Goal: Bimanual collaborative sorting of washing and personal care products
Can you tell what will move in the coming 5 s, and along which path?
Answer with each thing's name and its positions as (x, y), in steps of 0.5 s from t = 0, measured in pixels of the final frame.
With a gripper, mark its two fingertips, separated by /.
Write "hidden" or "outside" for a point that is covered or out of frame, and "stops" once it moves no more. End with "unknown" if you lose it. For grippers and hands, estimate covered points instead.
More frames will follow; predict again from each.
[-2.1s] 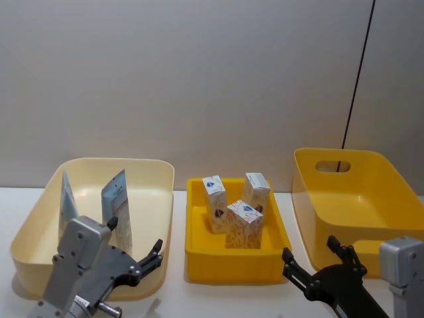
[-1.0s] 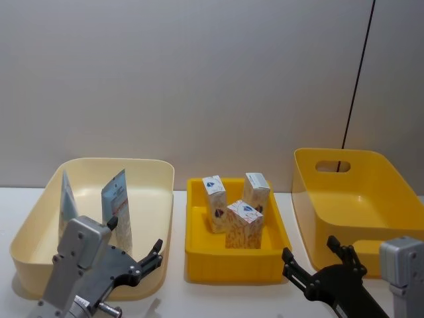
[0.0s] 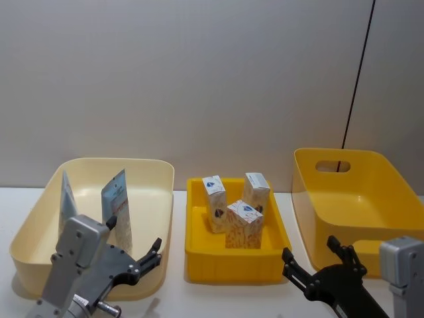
blue and white tube: (117, 214) (117, 214) (117, 214) (118, 214) (120, 212) (122, 211) (126, 207) (136, 191) (146, 175) (174, 169) (215, 177)
robot's left gripper: (114, 216)/(157, 238) (100, 211)/(144, 228) (89, 213)/(131, 227) (91, 207)/(131, 220) (103, 196)/(142, 210) (113, 194)/(140, 204) (122, 196)/(133, 200) (123, 182)/(132, 185) (138, 151)/(148, 155) (175, 144)/(183, 148) (224, 154)/(232, 159)

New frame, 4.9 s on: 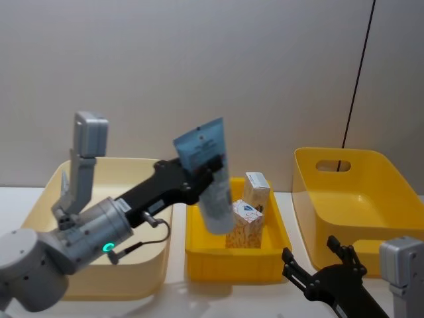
blue and white tube: (209, 174) (242, 187) (249, 190) (254, 192) (255, 193) (254, 193) (255, 193) (256, 190) (279, 175) (321, 145) (359, 130)
robot's left gripper: (214, 151)/(221, 156) (246, 162)/(253, 167) (256, 166)/(263, 172) (258, 168)/(265, 173) (259, 168)/(266, 173) (259, 168)/(266, 173) (259, 167)/(267, 173) (255, 162)/(275, 177) (250, 160)/(279, 181) stops
robot's right gripper: (285, 250)/(329, 237) (285, 250)/(329, 237) (283, 255)/(324, 237) (274, 252)/(310, 229) (253, 240)/(289, 214) (237, 233)/(270, 207) (236, 226)/(258, 208) (237, 223)/(257, 208) (262, 205)/(283, 192) (304, 169)/(328, 159) (344, 148)/(370, 141)

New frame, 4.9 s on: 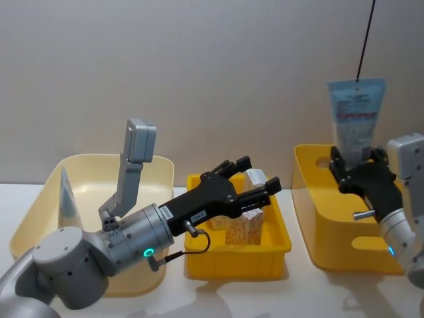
blue and white tube: (356, 128) (370, 138) (380, 148) (370, 163) (354, 202) (340, 210) stops
robot's left gripper: (250, 160)/(279, 181) (250, 160)/(279, 181) (250, 160)/(279, 181) (250, 160)/(279, 181) (250, 160)/(279, 181) (250, 160)/(279, 181) (247, 163)/(276, 184) (217, 182)/(250, 204) (183, 198)/(219, 220) (149, 210)/(188, 232) (118, 216)/(161, 239)
robot's right gripper: (337, 150)/(363, 142) (368, 154)/(394, 148) (364, 169)/(389, 164) (354, 178)/(384, 173) (345, 183)/(389, 176) (344, 182)/(388, 176) (344, 160)/(390, 156) (342, 155)/(388, 152) (324, 186)/(369, 180) (301, 223)/(345, 213) (285, 250)/(329, 237)

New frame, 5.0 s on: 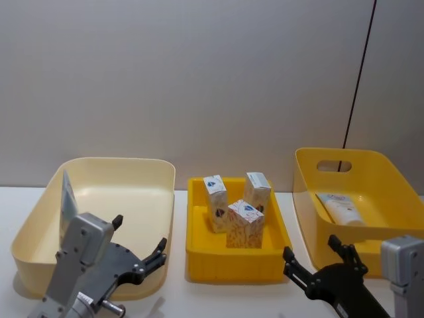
white carton with red pattern: (244, 229) (244, 229) (244, 229) (244, 229) (244, 229) (244, 229) (244, 229) (244, 228) (259, 206) (284, 169) (313, 139)
robot's right gripper: (285, 250)/(329, 237) (285, 250)/(329, 237) (285, 244)/(328, 232) (275, 231)/(316, 219) (259, 226)/(298, 213) (242, 223)/(280, 209) (231, 222)/(267, 209) (232, 220)/(255, 211) (237, 211)/(253, 206) (259, 169)/(275, 166) (323, 111)/(341, 111)

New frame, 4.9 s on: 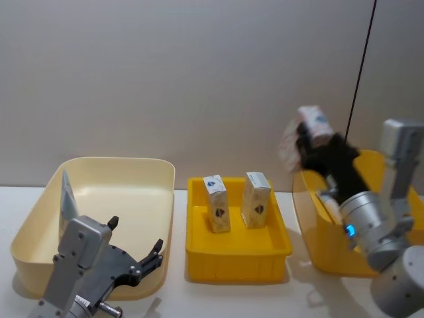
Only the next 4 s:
white carton with red pattern: (305, 139) (347, 139) (379, 146) (369, 177) (359, 189) (350, 202) (343, 212) stops
robot's right gripper: (307, 121)/(324, 120) (373, 102)/(393, 104) (381, 131)/(401, 132) (363, 164)/(382, 164) (351, 178)/(374, 177) (338, 183)/(380, 181) (338, 172)/(382, 171) (339, 162)/(383, 162) (323, 190)/(367, 185)

